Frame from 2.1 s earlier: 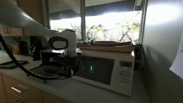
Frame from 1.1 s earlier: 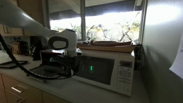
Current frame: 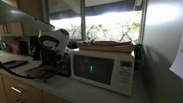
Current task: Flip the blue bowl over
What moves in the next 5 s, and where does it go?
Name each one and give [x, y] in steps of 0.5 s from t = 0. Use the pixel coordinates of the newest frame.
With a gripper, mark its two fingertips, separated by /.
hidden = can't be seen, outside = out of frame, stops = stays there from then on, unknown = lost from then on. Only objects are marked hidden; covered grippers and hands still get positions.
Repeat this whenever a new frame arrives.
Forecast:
gripper: [57, 68]/[51, 61] [55, 67]/[50, 60] [54, 66]/[49, 58] [52, 65]/[49, 57] [51, 64]/[49, 56] [50, 66]/[49, 58] [50, 65]/[49, 57] [51, 64]/[51, 57] [52, 63]/[52, 56] stops

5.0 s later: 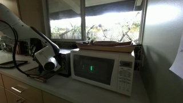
gripper: [52, 63]/[53, 56] [53, 63]/[53, 57] [53, 62]/[54, 57] [53, 62]/[54, 57] [53, 63]/[54, 57] [53, 63]/[54, 58] [53, 62]/[53, 58] [53, 62]/[53, 58] [53, 59]/[53, 56] [53, 60]/[53, 57] [51, 55]/[51, 55]

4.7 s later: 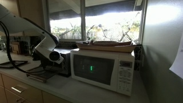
blue bowl: hidden [49, 60] [48, 61] [44, 63] [44, 63] [44, 62] [45, 62] [46, 60] [47, 58] stops
gripper: [52, 57]/[52, 55] [50, 55]/[49, 55] [45, 57]/[45, 57] [41, 60]/[40, 59] [39, 60]/[38, 60] [40, 60]/[39, 60] [40, 63]/[39, 63] [42, 61]/[41, 61] [43, 58]/[43, 59] [44, 58]/[43, 59] [45, 59]/[44, 60]

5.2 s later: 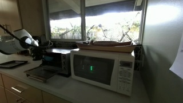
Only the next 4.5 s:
blue bowl: [48, 58] [50, 58] [51, 58] stops
gripper: [45, 60]/[45, 60] [47, 59]/[47, 60] [48, 60]/[48, 60] [49, 59]/[46, 62] [50, 56]/[44, 62] [50, 55]/[44, 61] [48, 54]/[42, 60] [47, 52]/[40, 58] [48, 52]/[38, 57] [47, 53]/[37, 55]

